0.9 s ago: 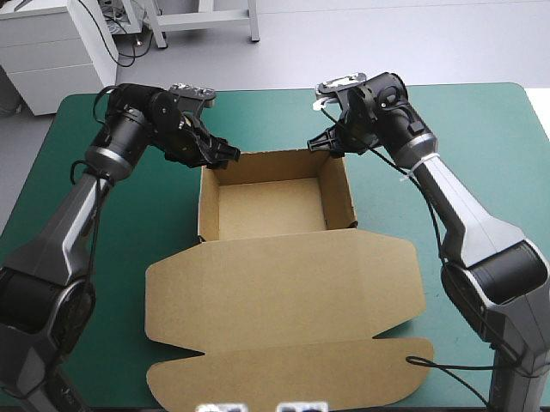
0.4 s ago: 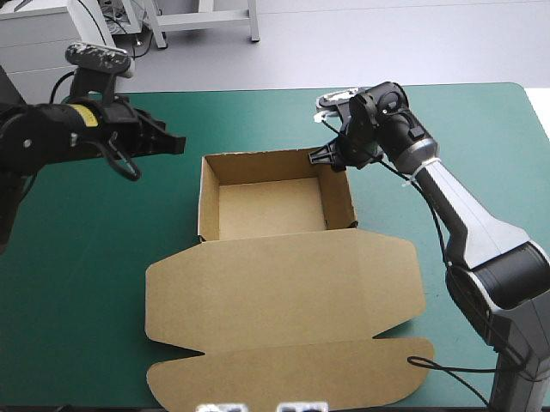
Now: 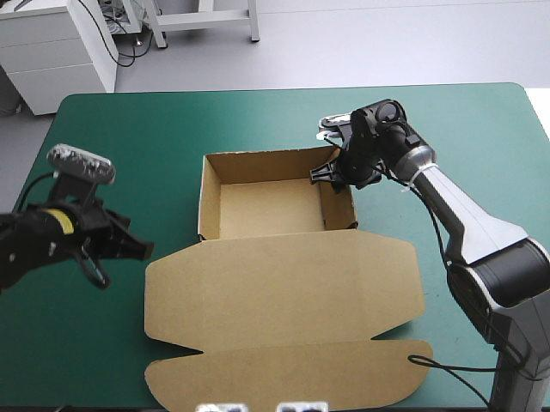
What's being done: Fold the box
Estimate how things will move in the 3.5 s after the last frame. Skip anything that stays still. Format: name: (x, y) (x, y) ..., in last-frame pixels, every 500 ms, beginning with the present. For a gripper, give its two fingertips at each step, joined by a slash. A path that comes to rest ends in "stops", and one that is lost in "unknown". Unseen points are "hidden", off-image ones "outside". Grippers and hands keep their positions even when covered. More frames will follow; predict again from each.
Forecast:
brown cardboard box: (284, 276) (288, 275) (341, 255) (424, 244) (487, 236) (489, 240) (490, 244) (492, 246)
left gripper: (114, 222)/(126, 227) (101, 319)/(113, 323) (101, 341)/(112, 345) (101, 340)/(112, 344) (100, 338)/(111, 342) (100, 334)/(111, 337) (99, 329)/(110, 332) (99, 326)/(109, 329)
right gripper: (334, 190)/(355, 184) (345, 200)/(353, 198) (393, 181)/(400, 179) outside outside outside outside (481, 285)/(509, 280)

